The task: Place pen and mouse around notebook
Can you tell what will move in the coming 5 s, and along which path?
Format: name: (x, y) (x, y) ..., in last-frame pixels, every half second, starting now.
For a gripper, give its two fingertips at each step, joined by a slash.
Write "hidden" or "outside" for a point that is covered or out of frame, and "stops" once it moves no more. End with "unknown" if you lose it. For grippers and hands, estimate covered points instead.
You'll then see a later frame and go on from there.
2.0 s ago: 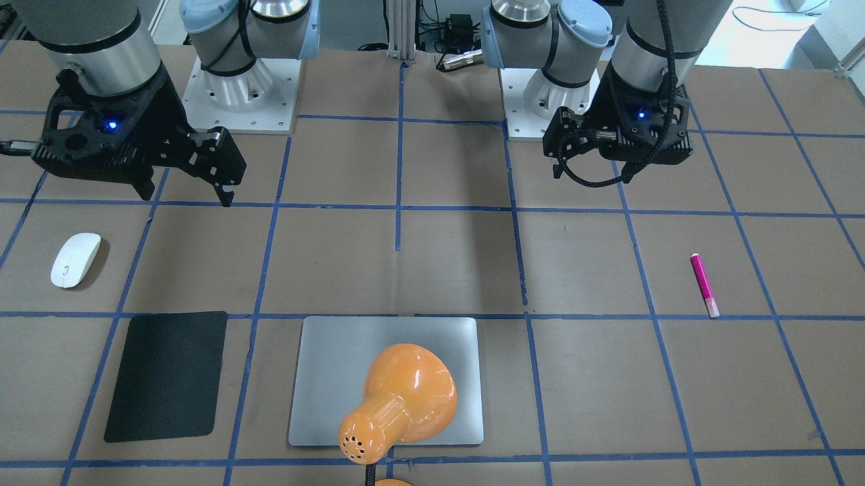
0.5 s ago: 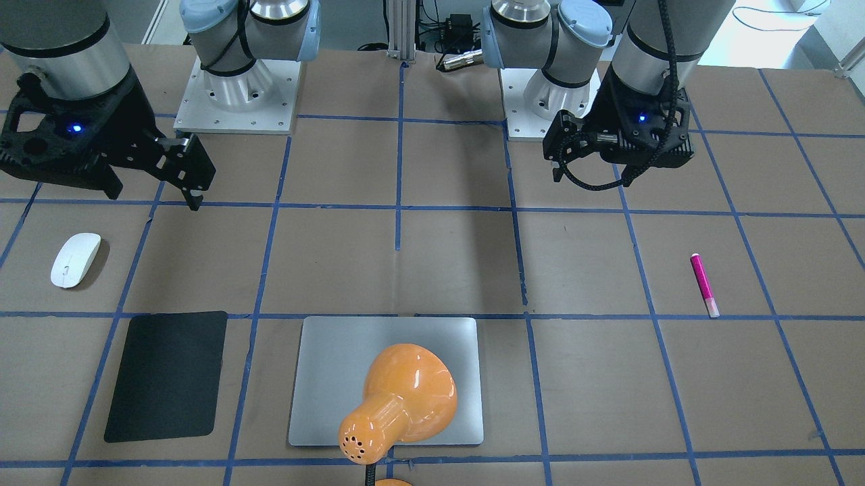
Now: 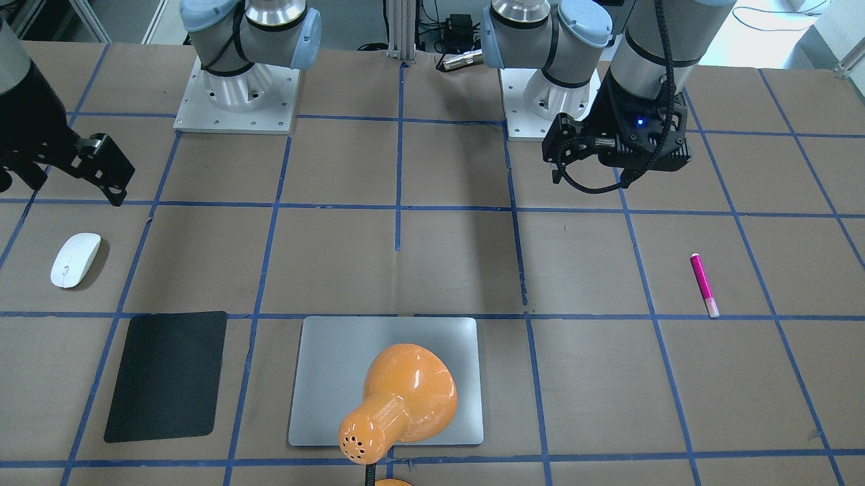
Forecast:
white computer mouse: (76, 259) (76, 259) (76, 259) (76, 259) (76, 259) (76, 259) (76, 259) (76, 260) (76, 260) (59, 268) (73, 292)
pink pen: (704, 285) (704, 285) (704, 285) (704, 285) (704, 285) (704, 285) (706, 285) (710, 285) (714, 285) (722, 290) (688, 297)
robot's left gripper: (619, 185)/(557, 180) (659, 195)/(600, 194) (736, 217)/(681, 214) (766, 232)/(718, 231) (758, 251)/(716, 253) (738, 269)/(698, 273) (730, 276)/(692, 280) (722, 280)/(693, 283) (711, 283)/(704, 283) (726, 284)/(718, 285) (688, 301)/(681, 304)
robot's right gripper: (122, 199)/(48, 184) (72, 186)/outside (57, 183)/outside (76, 215)/(14, 207) (78, 236)/(22, 233) (85, 247)/(35, 245) (94, 256)/(45, 255) (100, 257)/(53, 256) (97, 259)/(63, 258) (84, 261)/(52, 260) (81, 288)/(44, 289)

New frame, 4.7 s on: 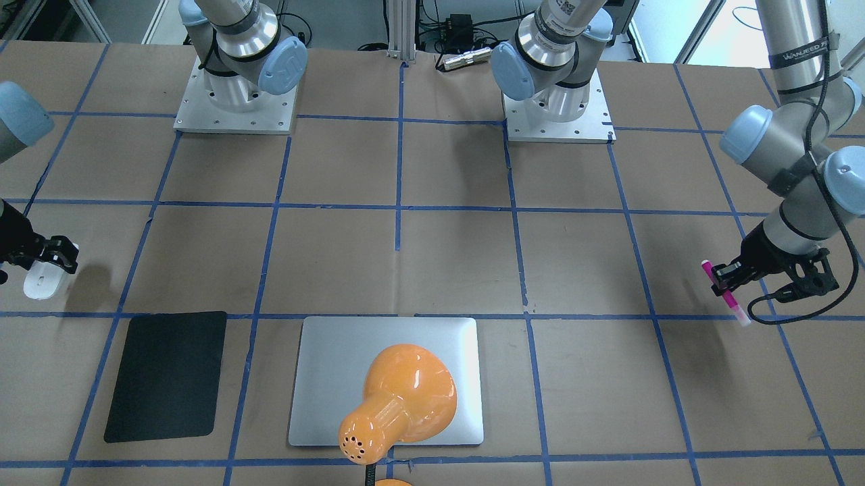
white computer mouse: (50, 271) (95, 311) (140, 351) (150, 361) stops
pink pen: (726, 293) (652, 300) (579, 307) (510, 294) (442, 277) (410, 270) (396, 269) stops
robot's left gripper: (721, 291)/(713, 292) (650, 305)/(643, 308) (578, 305)/(573, 310) (492, 298)/(488, 305) (429, 275)/(426, 282) (402, 267)/(400, 274) (391, 267)/(389, 274) (390, 266)/(388, 273) (391, 260)/(385, 276) (409, 257)/(387, 286) (484, 266)/(448, 292)
robot's right gripper: (73, 270)/(39, 269) (113, 310)/(76, 312) (169, 343)/(134, 345) (174, 354)/(140, 355) (180, 352)/(128, 354) (179, 341)/(119, 345) (156, 256)/(88, 257) (175, 184)/(103, 182) (213, 162)/(143, 157) (236, 164)/(167, 154) (238, 164)/(169, 155)

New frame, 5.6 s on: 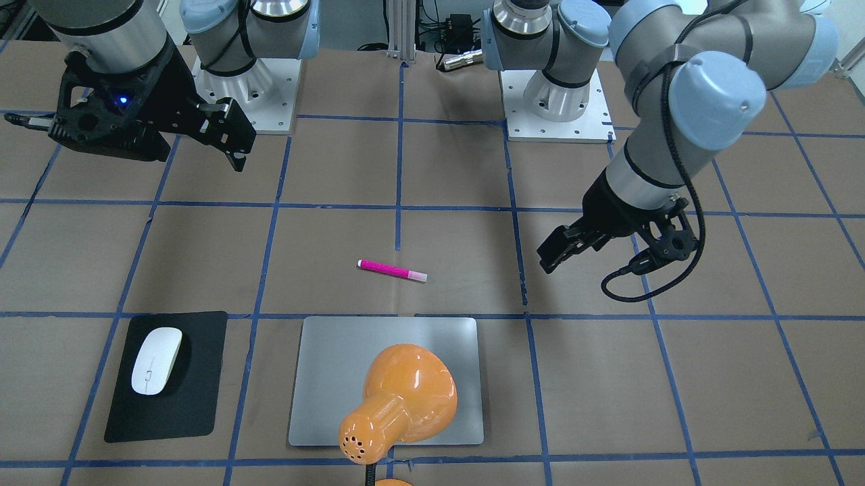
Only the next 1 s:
robot's left gripper: (588, 248)/(544, 267) (636, 213)/(578, 218) (646, 185)/(586, 189)

